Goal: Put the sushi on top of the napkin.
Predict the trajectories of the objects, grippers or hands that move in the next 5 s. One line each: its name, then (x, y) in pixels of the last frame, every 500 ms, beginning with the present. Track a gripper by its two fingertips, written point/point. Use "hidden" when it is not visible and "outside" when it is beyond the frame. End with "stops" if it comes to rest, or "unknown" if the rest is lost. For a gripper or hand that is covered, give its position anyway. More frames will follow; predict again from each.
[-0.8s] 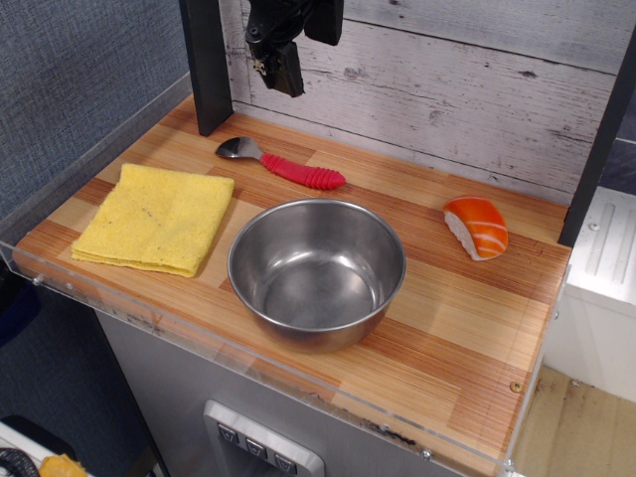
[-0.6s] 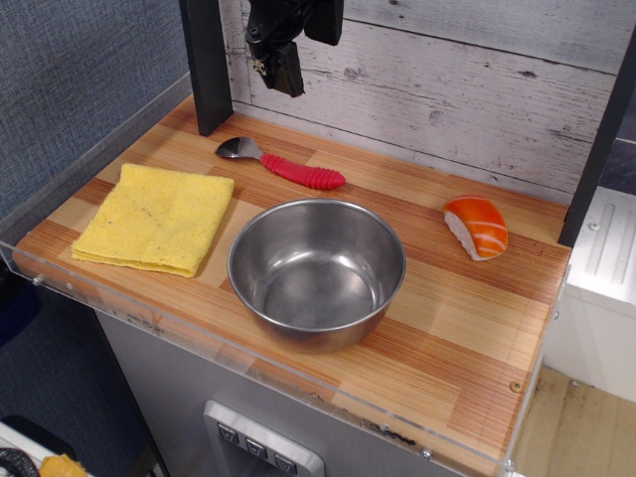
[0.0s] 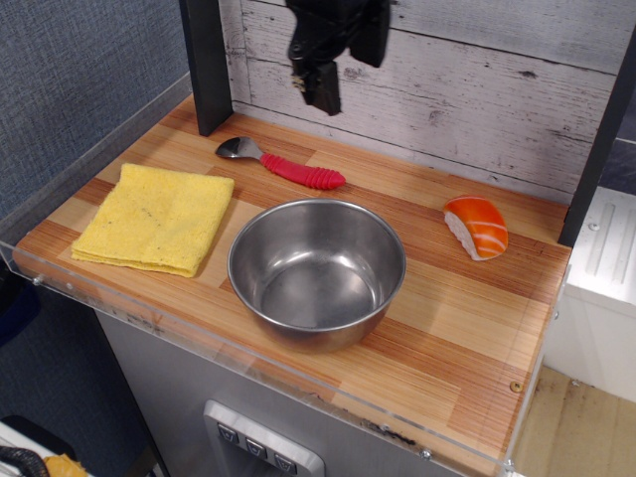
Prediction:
orange salmon sushi: (476, 228) (476, 228) (476, 228) (476, 229) (479, 230) (479, 230) (487, 201) (389, 149) (290, 97) (190, 124) (131, 166)
black robot gripper: (332, 113)/(375, 66) (377, 133)/(429, 89) (419, 183)/(475, 148) (444, 224)/(497, 199) (458, 247)/(501, 230) (458, 247)/(501, 230) (463, 219)/(510, 200) (367, 173)/(413, 147) (270, 127)/(316, 93) (172, 153)/(217, 120) (115, 194)/(157, 162)

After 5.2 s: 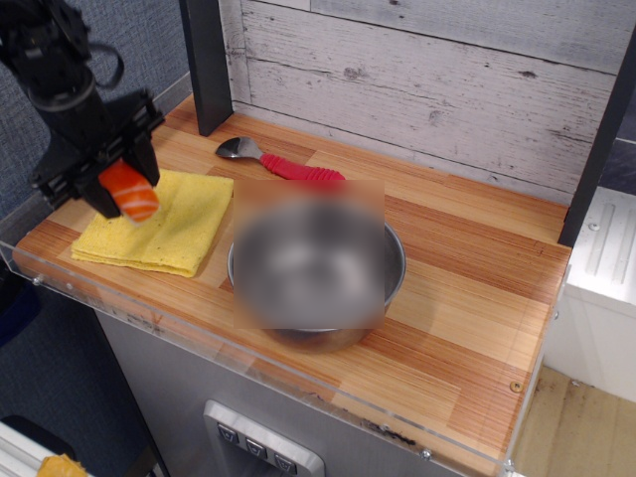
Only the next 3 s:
orange salmon sushi: (127, 189) (140, 204) (152, 219) (157, 226) stops
black robot gripper: (111, 216)/(152, 185) (124, 235)/(169, 200) (136, 255)/(185, 215) (141, 234)/(196, 194) (140, 187)/(203, 149) (148, 129)/(215, 90) (150, 117)/(218, 79)

